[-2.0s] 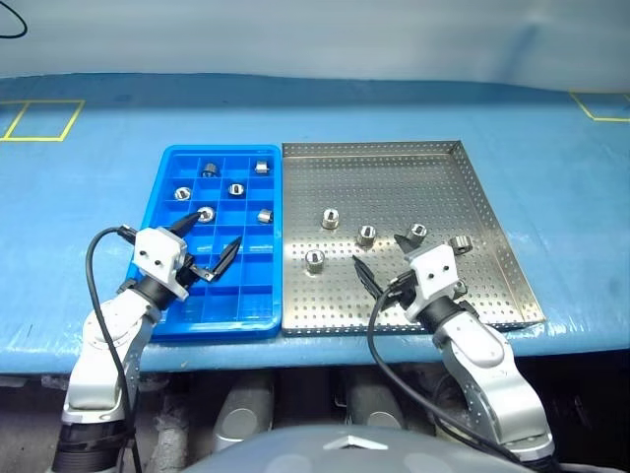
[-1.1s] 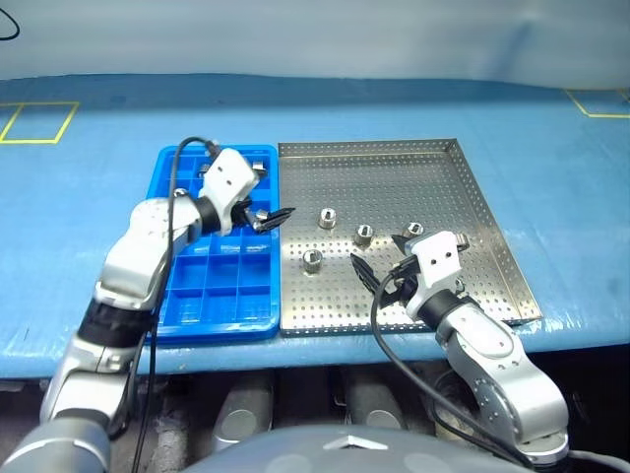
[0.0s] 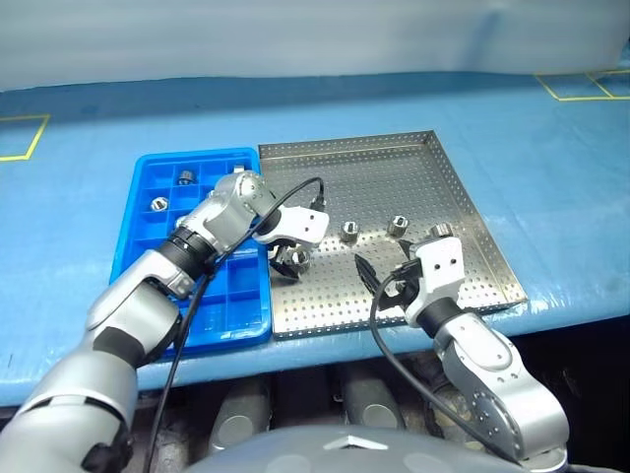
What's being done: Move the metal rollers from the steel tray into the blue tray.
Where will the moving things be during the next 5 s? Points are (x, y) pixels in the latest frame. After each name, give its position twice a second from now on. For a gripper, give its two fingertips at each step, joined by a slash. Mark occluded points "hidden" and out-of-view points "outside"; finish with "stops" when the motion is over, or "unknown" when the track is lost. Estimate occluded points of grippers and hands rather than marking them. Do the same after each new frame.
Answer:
metal roller: (300, 260) (286, 229) (232, 204) (176, 235) (179, 237) (172, 244) hidden (141, 264) hidden (163, 249) (174, 242)
metal roller: hidden (310, 217) (319, 217) (335, 218) (340, 219) (328, 218) (309, 217) (306, 217) (282, 189) (191, 211) (180, 273)
metal roller: (349, 232) (345, 231) (345, 231) hidden hidden hidden (346, 231) (345, 231) (343, 230) (368, 235) (375, 237)
metal roller: hidden hidden (444, 280) (459, 291) (463, 293) (453, 285) (437, 274) (435, 273) (432, 272) (454, 288) (462, 293)
metal roller: (398, 226) (394, 224) (404, 228) (422, 235) (428, 237) (415, 231) (396, 224) (393, 223) (391, 223) (417, 233) (425, 237)
metal roller: (441, 233) (437, 231) (449, 237) (467, 247) (472, 249) (459, 241) (439, 231) (436, 229) (433, 228) (461, 242) (470, 249)
left gripper: (311, 246)/(298, 278) (292, 222)/(290, 243) (238, 197)/(244, 212) (181, 220)/(190, 234) (187, 207)/(199, 224) (247, 175)/(267, 202) (309, 189)/(318, 223) (308, 206)/(316, 230) (283, 181)/(293, 199) (187, 200)/(207, 220) (174, 260)/(196, 280)
right gripper: (355, 254)/(399, 240) (346, 247)/(390, 233) (311, 238)/(353, 217) (291, 243)/(330, 217) (301, 243)/(340, 219) (314, 241)/(356, 220) (337, 239)/(381, 224) (338, 241)/(384, 228) (336, 253)/(379, 236) (285, 258)/(316, 227) (251, 284)/(275, 240)

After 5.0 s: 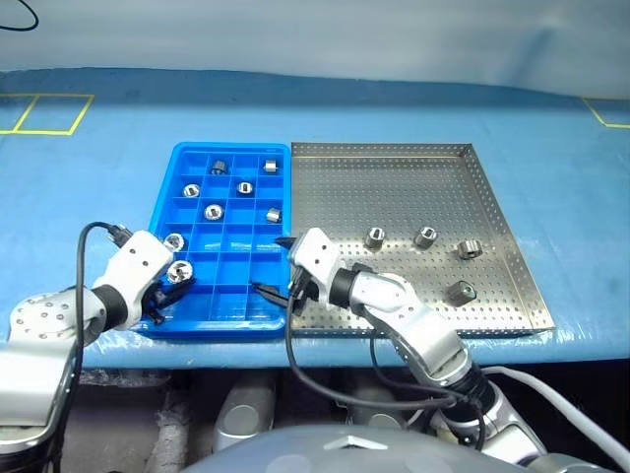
metal roller: (174, 242) hidden hidden (142, 264) (135, 269) (131, 272) hidden hidden (194, 233) (191, 233) (179, 240)
metal roller: (180, 273) (194, 268) (191, 278) hidden (165, 295) hidden (179, 289) (203, 272) (217, 263) (214, 263) (205, 270)
metal roller: (375, 237) (372, 237) (364, 235) (350, 233) (341, 230) (334, 220) (257, 198) (176, 256) (160, 291) (171, 295) (165, 304)
metal roller: (462, 293) (459, 293) (452, 287) (440, 277) (432, 271) (429, 269) (440, 279) (467, 298) (480, 310) (475, 306) (464, 297)
metal roller: (425, 237) (422, 237) (414, 233) (399, 226) (389, 222) (385, 221) (401, 227) (431, 241) (446, 249) (441, 247) (427, 241)
metal roller: (470, 249) (467, 248) (458, 243) (443, 233) (432, 227) (428, 225) (444, 235) (476, 253) (492, 265) (486, 262) (472, 252)
left gripper: (174, 260)/(196, 280) (186, 256)/(208, 275) (261, 194)/(283, 222) (329, 184)/(345, 219) (341, 211)/(352, 236) (334, 209)/(345, 230) (254, 189)/(272, 208) (168, 246)/(197, 261) (152, 276)/(181, 291) (170, 261)/(206, 280) (210, 234)/(247, 260)
right gripper: (251, 284)/(275, 240) (253, 282)/(279, 241) (291, 273)/(324, 241) (327, 272)/(366, 249) (338, 273)/(380, 253) (340, 269)/(382, 250) (300, 263)/(336, 235) (254, 281)/(279, 239) (239, 295)/(259, 249) (255, 289)/(279, 245) (300, 270)/(333, 240)

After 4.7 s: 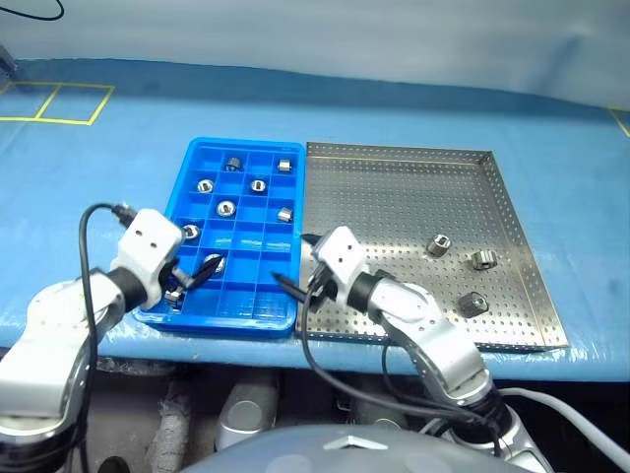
metal roller: (190, 233) (171, 244) (152, 256) (138, 264) (144, 261) (148, 258) (164, 249) (184, 238) (188, 236) (172, 244) (150, 255)
metal roller: (214, 264) (199, 274) (184, 283) (173, 290) (178, 287) (179, 287) hidden (210, 268) (213, 267) (202, 273) (183, 283)
metal roller: (173, 297) (160, 309) (147, 322) (137, 331) (141, 327) (143, 326) hidden hidden hidden hidden (145, 321)
metal roller: (472, 305) (458, 293) (443, 281) (432, 271) (436, 272) (398, 244) (307, 200) (253, 210) (252, 246) (248, 239) hidden
metal roller: (438, 245) (420, 237) (402, 229) (389, 223) (394, 225) (401, 227) (418, 234) (436, 243) (439, 245) (425, 238) (406, 230)
metal roller: (483, 259) (464, 248) (445, 237) (432, 228) (439, 231) (444, 234) (461, 244) (481, 257) (484, 260) (470, 251) (450, 238)
left gripper: (182, 233)/(222, 257) (228, 235)/(263, 262) (274, 238)/(304, 266) (311, 240)/(337, 269) (312, 237)/(339, 266) (291, 224)/(322, 250) (226, 217)/(266, 235) (176, 235)/(221, 247) (181, 234)/(226, 245) (235, 219)/(274, 238) (272, 217)/(305, 240)
right gripper: (271, 273)/(301, 236) (320, 269)/(354, 242) (370, 265)/(406, 249) (410, 261)/(448, 256) (415, 260)/(448, 262) (385, 239)/(410, 236) (297, 202)/(318, 190) (242, 215)/(263, 199) (237, 247)/(262, 232) (334, 206)/(363, 193) (396, 218)/(425, 215)

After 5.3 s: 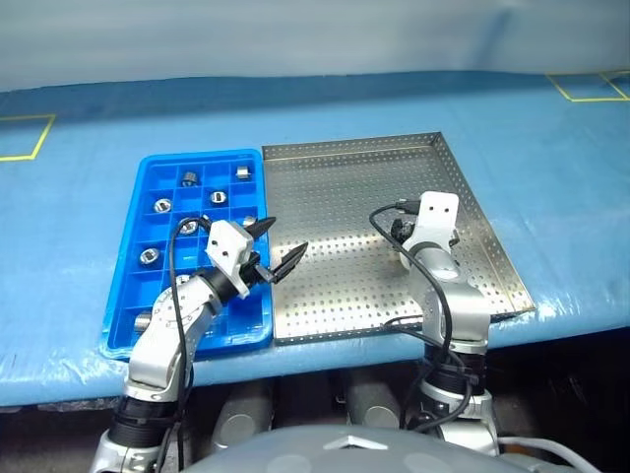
metal roller: (149, 256) (148, 257) (152, 254) (170, 244) (174, 241) (177, 244) (148, 260) (134, 269) (136, 269) stops
metal roller: (182, 284) (182, 284) hidden (200, 274) (204, 272) (206, 271) hidden hidden hidden (173, 291) (174, 291)
metal roller: (144, 322) (144, 322) hidden hidden hidden hidden hidden (132, 335) (133, 334) stops
metal roller: hidden (217, 252) (219, 249) (237, 245) (240, 243) (242, 242) hidden (204, 258) stops
metal roller: (405, 230) (404, 231) (331, 202) (268, 227) (273, 264) (267, 274) hidden hidden hidden hidden hidden
metal roller: (448, 236) (447, 236) (449, 238) (468, 250) (472, 253) (474, 253) (441, 239) hidden (434, 231) (432, 233) (422, 228)
left gripper: (276, 218)/(308, 242) (283, 226)/(314, 253) (249, 233)/(283, 257) (204, 257)/(242, 279) (205, 260)/(243, 282) (219, 246)/(252, 275) (282, 218)/(310, 253) (306, 228)/(329, 265) (303, 233)/(326, 270) (300, 236)/(325, 271) (296, 237)/(320, 272)
right gripper: (396, 223)/(420, 222) (393, 230)/(416, 224) (319, 201)/(342, 191) (258, 234)/(277, 217) (262, 271)/(281, 253) (270, 248)/(293, 225) (420, 235)/(459, 229) (420, 234)/(462, 229) (408, 224)/(451, 216) (406, 215)/(445, 216) (403, 220)/(434, 220)

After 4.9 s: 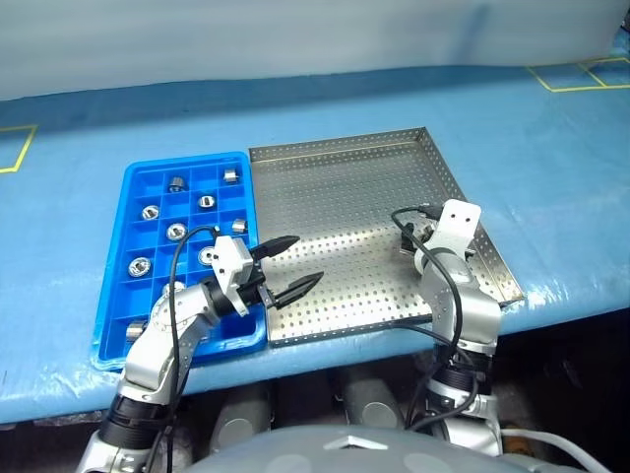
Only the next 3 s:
metal roller: (139, 267) (141, 266) (165, 252) (181, 241) (185, 239) (173, 246) hidden
metal roller: (173, 291) (175, 290) (196, 278) (210, 270) (213, 268) (203, 273) hidden
metal roller: (136, 331) hidden (161, 308) (171, 302) (175, 298) (164, 309) hidden
metal roller: (208, 256) hidden (236, 245) (247, 241) (250, 241) (239, 244) (229, 248)
metal roller: (430, 235) (389, 202) (275, 231) (232, 290) (235, 304) (225, 312) (215, 316)
left gripper: (300, 237)/(324, 273) (280, 237)/(306, 269) (205, 258)/(240, 279) (163, 284)/(205, 302) (177, 267)/(217, 290) (203, 219)/(241, 244) (227, 211)/(261, 238)
right gripper: (409, 226)/(442, 227) (375, 200)/(402, 195) (265, 241)/(285, 223) (220, 305)/(239, 278) (226, 310)/(248, 275) (297, 263)/(326, 235) (336, 257)/(370, 233)

